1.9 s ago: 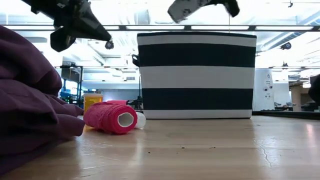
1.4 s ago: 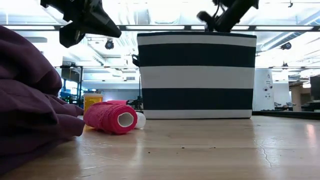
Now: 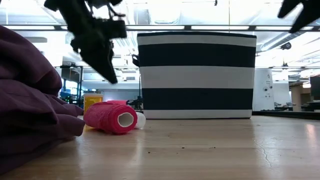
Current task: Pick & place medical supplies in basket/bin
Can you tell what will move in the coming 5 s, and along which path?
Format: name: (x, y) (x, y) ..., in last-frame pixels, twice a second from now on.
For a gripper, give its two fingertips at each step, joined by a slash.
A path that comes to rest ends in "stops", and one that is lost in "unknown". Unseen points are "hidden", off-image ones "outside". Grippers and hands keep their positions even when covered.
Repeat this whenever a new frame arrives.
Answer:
pink bandage roll: (118, 110) (118, 110) (118, 110) (133, 77) (149, 44) (163, 22) (169, 19) hidden hidden hidden hidden
robot's left gripper: (116, 83)/(115, 84) (115, 97)/(115, 101) (119, 104)/(118, 106) (120, 112)/(120, 114) (126, 106)/(127, 106) outside (167, 42)/(169, 42) (163, 38)/(170, 36) (164, 36)/(170, 30) (140, 12)/(142, 1) (74, 50)/(82, 42)
robot's right gripper: (281, 20)/(290, 34) (280, 22)/(290, 37) (280, 24)/(291, 38) (281, 24)/(291, 38) (281, 25)/(291, 38) (282, 25)/(290, 37) (278, 22)/(286, 35) (278, 22)/(286, 35) (276, 22)/(285, 35) (277, 22)/(284, 34) (268, 14)/(271, 30)

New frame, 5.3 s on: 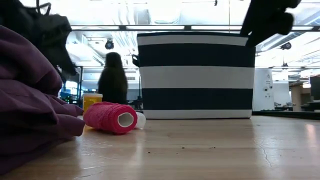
orange pill bottle: (93, 109) (93, 109) (93, 109) (93, 109) (93, 109) (103, 79) (121, 41) (153, 13) hidden hidden hidden
robot's left gripper: (66, 82)/(75, 74) (72, 97)/(79, 97) (78, 106)/(88, 104) (88, 110)/(100, 111) (93, 113)/(104, 115) (96, 110)/(103, 111) (120, 36)/(126, 33) (167, 34)/(172, 32) (171, 44)/(177, 43) (121, 15)/(125, 3) (89, 37)/(92, 17)
robot's right gripper: (245, 35)/(248, 47) (234, 57)/(238, 66) (233, 65)/(239, 74) (230, 68)/(237, 76) (231, 67)/(237, 76) (232, 68)/(238, 76) (233, 47)/(241, 56) (255, 43)/(265, 51) (264, 42)/(272, 51) (246, 27)/(248, 42) (163, 58)/(170, 73)

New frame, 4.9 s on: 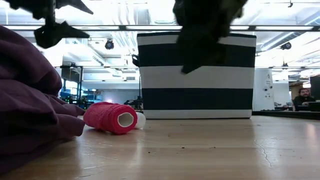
small white gauze roll: (137, 120) (137, 120) (146, 86) (154, 52) (159, 31) hidden hidden hidden hidden hidden hidden
red bandage roll: (110, 118) (110, 118) (103, 118) (96, 118) (92, 118) (92, 118) (92, 118) (92, 118) (92, 118) (94, 116) (127, 46)
robot's left gripper: (90, 35)/(94, 14) (89, 40)/(91, 22) (86, 44)/(89, 29) (87, 44)/(89, 29) (88, 44)/(92, 29) (88, 43)/(91, 28) (86, 49)/(80, 35) (96, 90)/(69, 92) (105, 98)/(71, 99) (97, 124)/(66, 128) (134, 67)/(130, 66)
robot's right gripper: (179, 54)/(185, 70) (125, 105)/(138, 110) (124, 123)/(132, 124) (139, 71)/(139, 71) (176, 27)/(176, 27) (185, 44)/(193, 48) (192, 15)/(200, 22) (219, 8)/(227, 17) outside/(232, 10) outside/(234, 9) outside

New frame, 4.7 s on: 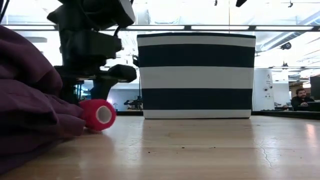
red bandage roll: (95, 114) (148, 1) hidden hidden hidden hidden hidden hidden hidden hidden hidden
robot's left gripper: (99, 125)/(82, 128) (164, 1)/(163, 0) (177, 37)/(179, 36) (191, 51)/(196, 51) outside outside (110, 3)/outside (113, 3)/outside (113, 1)/outside (105, 20)/(98, 2) (91, 26)/(81, 8)
robot's right gripper: outside/(237, 7) outside outside/(261, 2) outside/(279, 6) outside outside/(269, 14) outside outside outside outside/(236, 14) outside/(239, 24)

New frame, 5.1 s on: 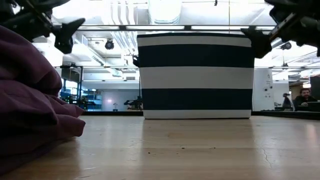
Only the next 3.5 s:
robot's left gripper: (89, 27)/(78, 9) (84, 40)/(72, 22) (85, 57)/(76, 39) (80, 49)/(68, 30) (80, 56)/(68, 36) (80, 68)/(70, 49) (79, 76)/(70, 58) (79, 80)/(70, 62)
robot's right gripper: (263, 1)/(241, 28) (276, 4)/(249, 30) (277, 20)/(252, 45) (281, 11)/(254, 37) (281, 7)/(254, 33) (280, 9)/(254, 35) stops

